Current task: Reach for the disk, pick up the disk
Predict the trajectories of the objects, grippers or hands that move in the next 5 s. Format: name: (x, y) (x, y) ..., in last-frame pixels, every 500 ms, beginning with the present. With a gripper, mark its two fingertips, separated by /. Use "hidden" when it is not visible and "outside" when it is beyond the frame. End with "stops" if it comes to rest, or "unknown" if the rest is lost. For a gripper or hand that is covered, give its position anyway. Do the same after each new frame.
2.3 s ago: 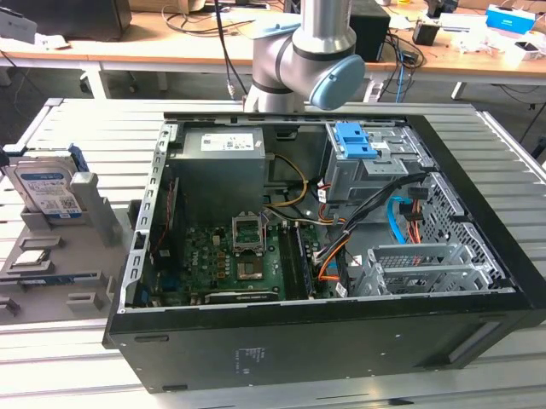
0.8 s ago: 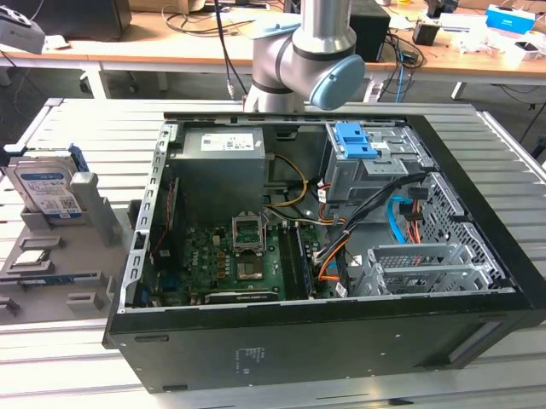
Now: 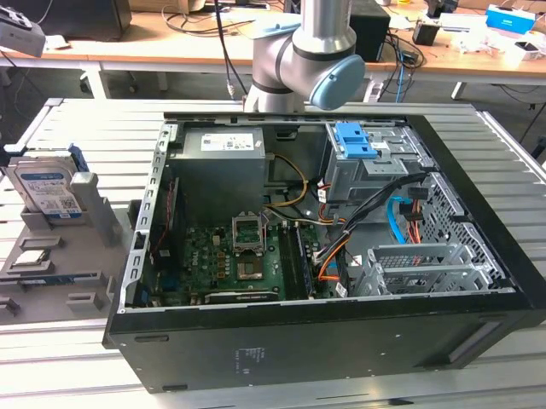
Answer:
black robot gripper: (15, 152)/(2, 165) (16, 151)/(2, 165) (16, 150)/(2, 164) (16, 149)/(2, 163) (18, 145)/(4, 160) (21, 138)/(6, 156) (23, 134)/(8, 155) stops

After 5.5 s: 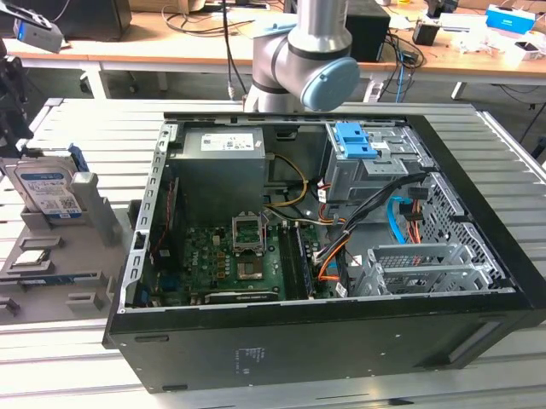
black robot gripper: (27, 139)/(13, 158) (30, 149)/(16, 164) (32, 155)/(18, 168) (33, 158)/(20, 171) (33, 159)/(21, 173) (35, 161)/(23, 175) (36, 163)/(25, 178) (37, 164)/(26, 181) (34, 167)/(25, 182) (32, 169)/(25, 182) (30, 170)/(26, 181)

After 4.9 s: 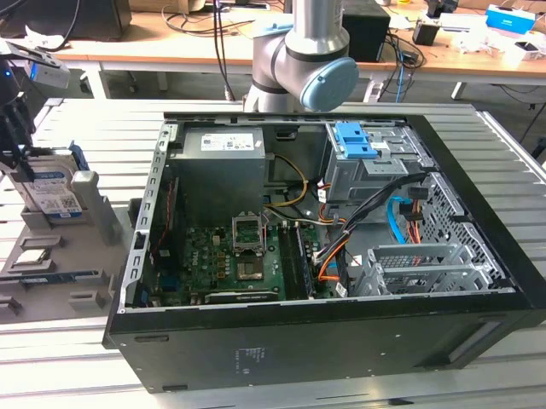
hard disk drive: (53, 185) (53, 185) (53, 185) (53, 184) (52, 181) (50, 178) (48, 173) (45, 166) (42, 161) (40, 156) (38, 151)
black robot gripper: (30, 170)/(26, 181) (30, 170)/(26, 181) (30, 170)/(26, 181) (29, 169)/(25, 180) (28, 167)/(24, 177) (26, 163)/(22, 174) (23, 158)/(19, 168) (18, 149)/(14, 160) (14, 143)/(10, 154) (11, 137)/(7, 148) (8, 132)/(4, 143)

